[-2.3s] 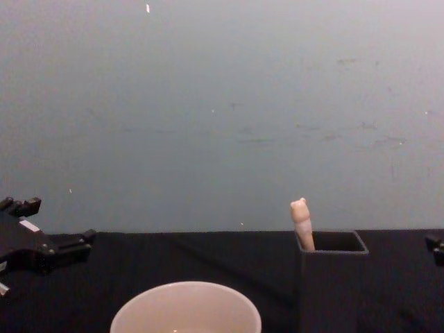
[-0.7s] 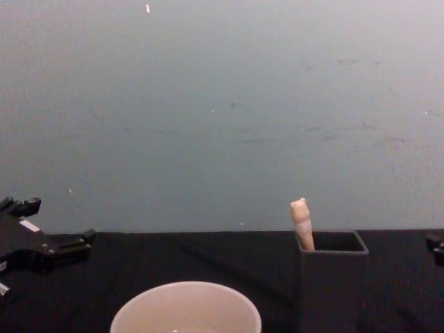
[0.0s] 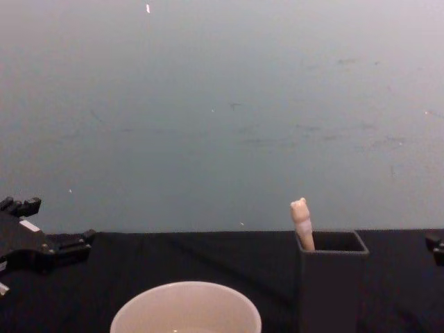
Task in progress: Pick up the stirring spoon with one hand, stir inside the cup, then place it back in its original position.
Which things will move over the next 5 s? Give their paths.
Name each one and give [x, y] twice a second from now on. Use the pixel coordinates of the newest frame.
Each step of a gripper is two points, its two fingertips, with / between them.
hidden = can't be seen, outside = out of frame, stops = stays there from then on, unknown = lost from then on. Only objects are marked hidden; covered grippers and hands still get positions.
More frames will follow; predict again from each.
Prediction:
spoon with beige handle: [314, 268] [314, 268] [314, 268] [314, 268] [314, 268] [314, 268] [314, 268] [316, 267] [319, 241] [323, 200] [327, 159]
robot's right gripper: [434, 241]/outside [425, 223]/outside [379, 201]/[423, 181] [317, 227]/[357, 204] [289, 225]/[329, 205] [278, 230]/[319, 209] [278, 229]/[318, 208] [286, 224]/[310, 212] [297, 220]/[306, 215] [306, 189]/[315, 186] [320, 108]/[330, 107]

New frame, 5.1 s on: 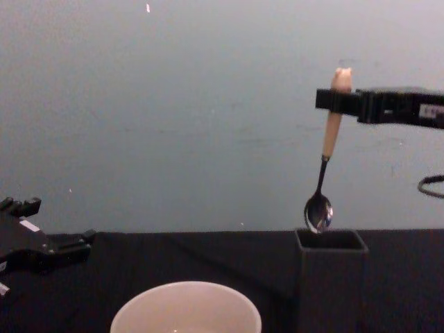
spoon with beige handle: [328, 151] [308, 137] [259, 147] [210, 198] [188, 243] [178, 268] [176, 270] [179, 280] [185, 284] [204, 284] [203, 304]
robot's right gripper: [323, 96]/[333, 95] [315, 68]/[326, 68] [250, 95]/[261, 93] [192, 139]/[204, 134] [173, 192]/[185, 185] [161, 217]/[174, 210] [159, 220]/[172, 212] [162, 233]/[174, 224] [167, 236]/[179, 227] [186, 234]/[198, 225] [184, 253]/[196, 242]

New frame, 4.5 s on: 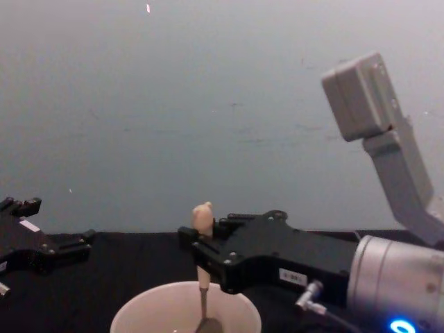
spoon with beige handle: [204, 284] [203, 304] [173, 312] [178, 290] [202, 280] [217, 296] [202, 308] [185, 312] [186, 290] [186, 282] [186, 295]
robot's right gripper: [186, 234]/[198, 225] [184, 253]/[196, 242] [152, 260]/[165, 249] [155, 240]/[167, 231] [192, 230]/[203, 222] [208, 242]/[220, 233] [197, 268]/[209, 257] [166, 262]/[178, 251] [160, 238]/[172, 229] [182, 227]/[194, 219] [201, 233]/[213, 225]

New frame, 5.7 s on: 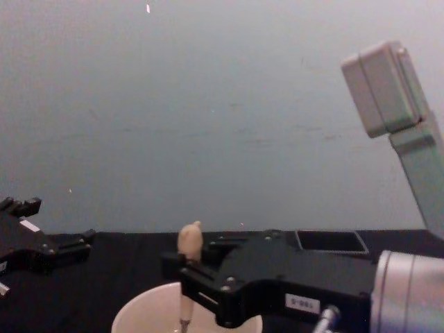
spoon with beige handle: [186, 314] [168, 300] [196, 280] [206, 264] [227, 194] [281, 135] [321, 140] [333, 170] [330, 224] [326, 255] [324, 272]
robot's right gripper: [171, 259]/[184, 249] [152, 249]/[165, 240] [182, 231]/[194, 223] [191, 221]/[203, 214] [213, 141]/[225, 136] [281, 77]/[293, 75] [318, 85]/[329, 82] [325, 118]/[337, 114] [318, 181]/[329, 176] [314, 219]/[325, 213] [314, 228]/[325, 223]

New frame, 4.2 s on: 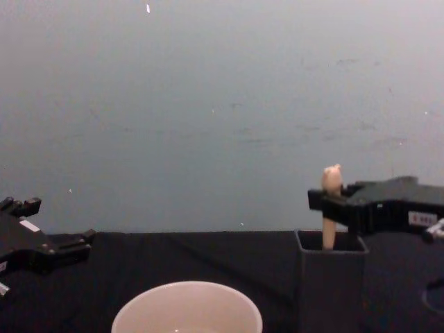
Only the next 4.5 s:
spoon with beige handle: [328, 243] [326, 261] [321, 270] [315, 268] stops
robot's right gripper: [315, 196]/[326, 192] [315, 225]/[325, 220] [314, 227]/[325, 222] [302, 231]/[333, 216] [294, 236]/[343, 211] [320, 136]/[374, 127] [366, 195]/[421, 184] [363, 235]/[416, 221] [363, 233]/[417, 219] unknown

